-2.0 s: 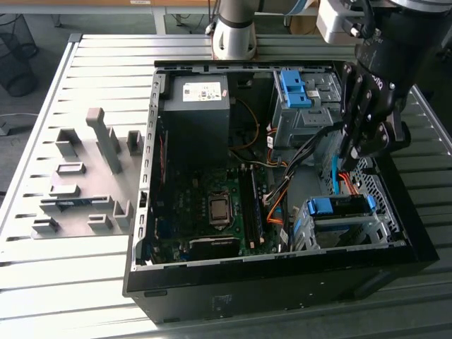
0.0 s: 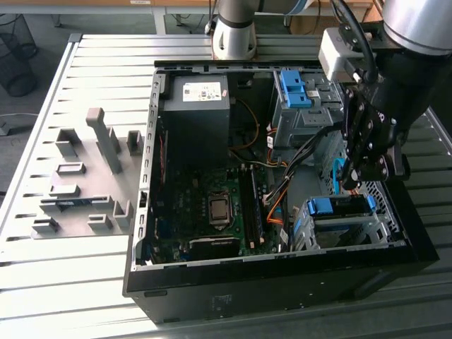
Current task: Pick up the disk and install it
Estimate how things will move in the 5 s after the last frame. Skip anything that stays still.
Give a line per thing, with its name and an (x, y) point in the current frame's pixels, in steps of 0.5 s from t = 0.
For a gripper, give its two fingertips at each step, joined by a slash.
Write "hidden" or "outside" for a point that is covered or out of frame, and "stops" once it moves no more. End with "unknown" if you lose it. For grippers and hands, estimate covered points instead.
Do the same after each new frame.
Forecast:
black robot gripper: (343, 183)/(349, 189) (343, 184)/(348, 190) (342, 186)/(348, 192) (341, 189)/(346, 194) (339, 193)/(345, 199) (338, 197)/(344, 203) (338, 200)/(343, 206) stops

